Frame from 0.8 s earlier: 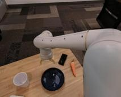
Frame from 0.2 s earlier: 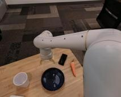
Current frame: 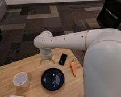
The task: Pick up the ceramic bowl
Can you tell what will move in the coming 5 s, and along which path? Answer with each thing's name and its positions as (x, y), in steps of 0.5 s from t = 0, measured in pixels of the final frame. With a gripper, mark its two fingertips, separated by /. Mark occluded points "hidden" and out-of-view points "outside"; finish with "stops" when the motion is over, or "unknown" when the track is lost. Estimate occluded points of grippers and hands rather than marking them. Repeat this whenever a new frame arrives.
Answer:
robot's right gripper: (43, 63)/(55, 62) (43, 63)/(55, 62) (43, 63)/(55, 62) (43, 63)/(55, 62) (44, 63)/(54, 62) (42, 63)/(56, 62) (42, 63)/(56, 62) (42, 63)/(56, 62) (42, 64)/(56, 62) (44, 67)/(58, 62) (48, 72)/(59, 63)

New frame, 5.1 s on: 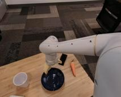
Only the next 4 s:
dark blue ceramic bowl: (53, 79) (53, 79) (53, 79) (53, 79) (53, 79) (53, 79) (52, 80) (55, 74) (56, 65)
robot's right gripper: (49, 72)/(59, 63) (49, 73)/(59, 63) (50, 74)/(60, 64) (52, 75)/(60, 65) (53, 76)/(60, 65) (55, 75)/(60, 68) (58, 71)/(58, 70) (61, 64)/(62, 64) (60, 54)/(61, 54)

